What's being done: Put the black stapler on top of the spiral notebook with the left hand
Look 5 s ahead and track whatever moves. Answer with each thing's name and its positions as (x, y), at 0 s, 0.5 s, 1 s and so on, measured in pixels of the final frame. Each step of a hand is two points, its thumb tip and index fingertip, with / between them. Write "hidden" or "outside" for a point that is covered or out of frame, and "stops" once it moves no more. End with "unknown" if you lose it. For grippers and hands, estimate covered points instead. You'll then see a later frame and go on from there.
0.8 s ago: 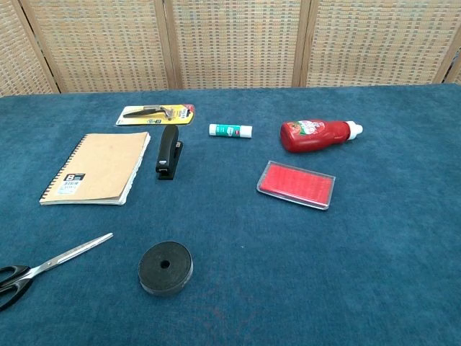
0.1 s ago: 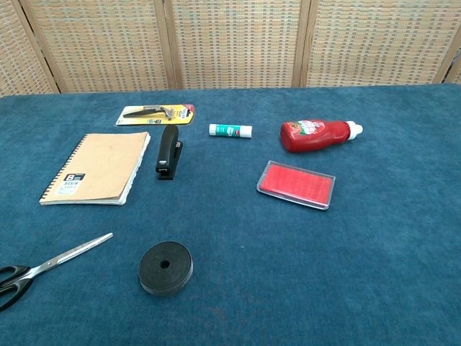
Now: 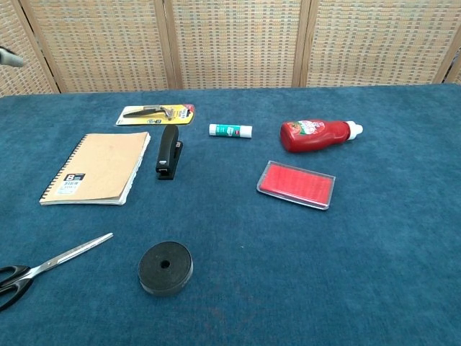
black stapler: (169, 152) (169, 152) (169, 152) (170, 152) (169, 139) (129, 131) (74, 137) (87, 149) (97, 161) stops
silver robot hand: (0, 115)/(23, 63) (91, 129)/(148, 94) (145, 156)/(209, 142) (159, 163)/(187, 162) (161, 152)/(179, 150) (122, 149)/(142, 143) (67, 158)/(88, 150) (69, 164)/(112, 150) (58, 153)/(125, 109) (47, 130)/(99, 51) outside

